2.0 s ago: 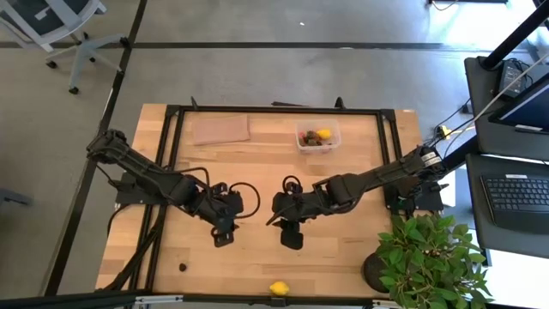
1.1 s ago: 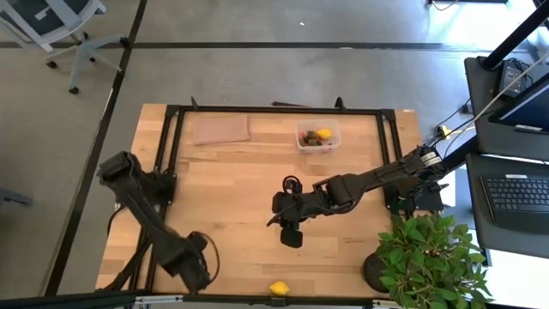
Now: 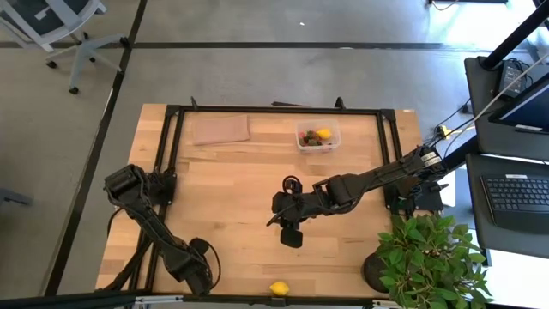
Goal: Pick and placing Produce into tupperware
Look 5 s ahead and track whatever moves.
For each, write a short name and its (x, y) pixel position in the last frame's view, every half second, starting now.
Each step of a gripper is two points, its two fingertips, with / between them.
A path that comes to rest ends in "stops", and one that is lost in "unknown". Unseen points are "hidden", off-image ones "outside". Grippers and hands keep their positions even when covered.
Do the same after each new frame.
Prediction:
small dark berry: hidden hidden hidden (234, 221) (237, 196) (239, 194) (242, 191) stops
robot's left gripper: (179, 264)/(189, 272) (180, 267)/(185, 272) (197, 263)/(200, 267) (234, 219)/(236, 223) (236, 193)/(237, 198) (238, 191)/(238, 196) (242, 188)/(242, 192) stops
robot's right gripper: (274, 223)/(274, 214) (274, 223)/(274, 214) (285, 212)/(288, 205) (280, 214)/(284, 208) (257, 220)/(255, 208) (248, 204)/(248, 185) (245, 209)/(244, 189) (241, 205)/(241, 185) (240, 200)/(240, 184) (240, 195)/(240, 187) (240, 195)/(240, 188)

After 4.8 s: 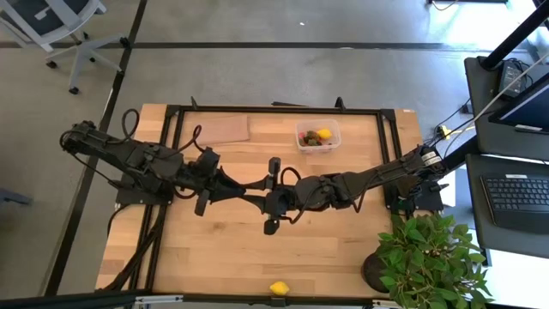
small dark berry: (243, 191) hidden hidden hidden hidden hidden hidden (306, 139) stops
robot's left gripper: (243, 187)/(243, 193) (242, 187)/(241, 194) (236, 189)/(236, 196) (230, 190)/(230, 197) (227, 190)/(228, 198) (226, 189)/(227, 198) (227, 185)/(228, 193) (227, 183)/(229, 192) (229, 180)/(231, 188) (231, 182)/(233, 190) (233, 184)/(236, 193)
robot's right gripper: (240, 195)/(240, 188) (241, 192)/(241, 185) (253, 161)/(255, 155) (297, 131)/(301, 128) (308, 140)/(312, 137) (304, 140)/(310, 136) (281, 152)/(287, 139) (277, 225)/(272, 206) (280, 276)/(272, 258) (286, 297)/(279, 280) (281, 298)/(274, 281)

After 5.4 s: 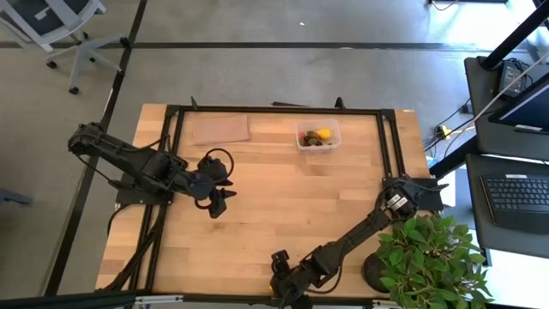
yellow lemon: (279, 288) hidden hidden hidden hidden hidden (312, 136) (312, 138) stops
robot's left gripper: (233, 184)/(236, 193) (233, 184)/(236, 193) (233, 184)/(236, 193) (233, 185)/(236, 193) (230, 196)/(232, 204) (228, 202)/(229, 211) (226, 207)/(226, 216) (225, 209)/(225, 218) (225, 208)/(225, 218) (218, 163)/(218, 174) (198, 147)/(199, 157)
robot's right gripper: (280, 297)/(273, 281) (282, 298)/(276, 282) (280, 294)/(274, 282) (280, 280)/(277, 267) (285, 190)/(290, 178) (309, 127)/(319, 120) (307, 134)/(316, 128) (307, 141)/(315, 133) (310, 140)/(319, 132) (306, 120)/(315, 109) (356, 143)/(359, 130)

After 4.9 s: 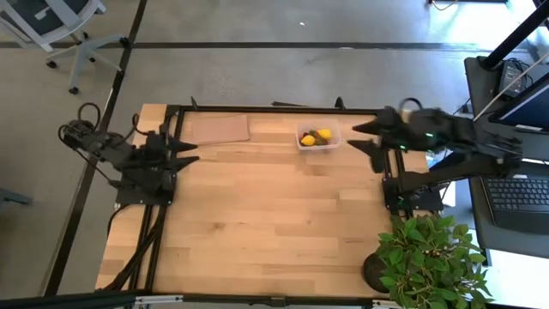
robot's left gripper: (199, 148)/(200, 158) (193, 141)/(194, 149) (186, 126)/(191, 132) (200, 127)/(204, 134) (198, 120)/(204, 125) (200, 128)/(205, 133) (202, 128)/(206, 134) (205, 131)/(209, 136) stops
robot's right gripper: (347, 141)/(352, 129) (367, 155)/(368, 143) (360, 150)/(363, 138) (362, 141)/(367, 129) (361, 141)/(367, 129) (361, 141)/(366, 130) (361, 142)/(366, 130) (361, 142)/(366, 131) (355, 144)/(361, 133) (367, 134)/(375, 125) (355, 143)/(362, 134)

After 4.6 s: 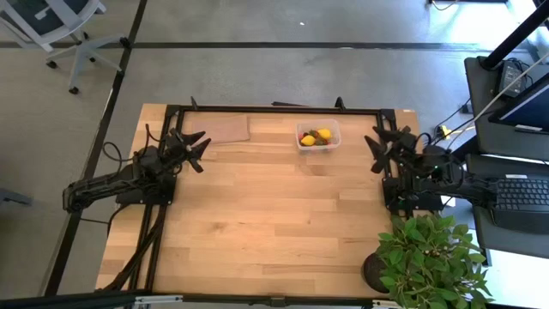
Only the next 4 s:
robot's right gripper: (365, 136)/(373, 127) (354, 143)/(360, 134) stops

